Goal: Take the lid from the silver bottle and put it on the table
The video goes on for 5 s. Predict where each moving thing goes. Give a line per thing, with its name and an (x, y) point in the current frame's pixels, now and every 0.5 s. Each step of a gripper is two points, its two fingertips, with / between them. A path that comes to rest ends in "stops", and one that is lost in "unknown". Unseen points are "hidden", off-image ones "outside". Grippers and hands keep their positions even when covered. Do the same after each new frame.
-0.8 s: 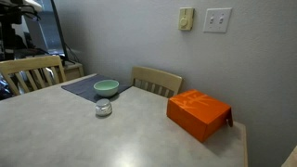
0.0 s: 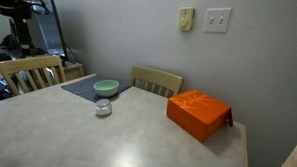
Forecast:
gripper: (28, 54)/(23, 49) (60, 49)/(52, 47) (69, 63)/(61, 57) (77, 58)/(68, 53) (90, 76)/(81, 71) (93, 86)/(84, 81) (97, 90)/(90, 84) (103, 103)/(95, 97) (107, 101)/(99, 95) (109, 103)/(102, 96) (107, 105)/(100, 98)

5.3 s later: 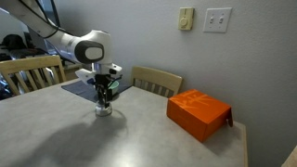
silver lid: (103, 103) (102, 102) (100, 100) (101, 91) (112, 95) (113, 98) (118, 101) (122, 107) (124, 110) (125, 111) (126, 112)
gripper: (107, 106)/(100, 99) (106, 107)/(101, 102) (104, 104)/(99, 99) (105, 91)/(100, 88) (117, 100)/(114, 93) (116, 105)/(113, 99) (121, 105)/(118, 99) (125, 111)/(122, 105) (128, 114)/(125, 107) (127, 116)/(125, 108) (129, 116)/(126, 109)

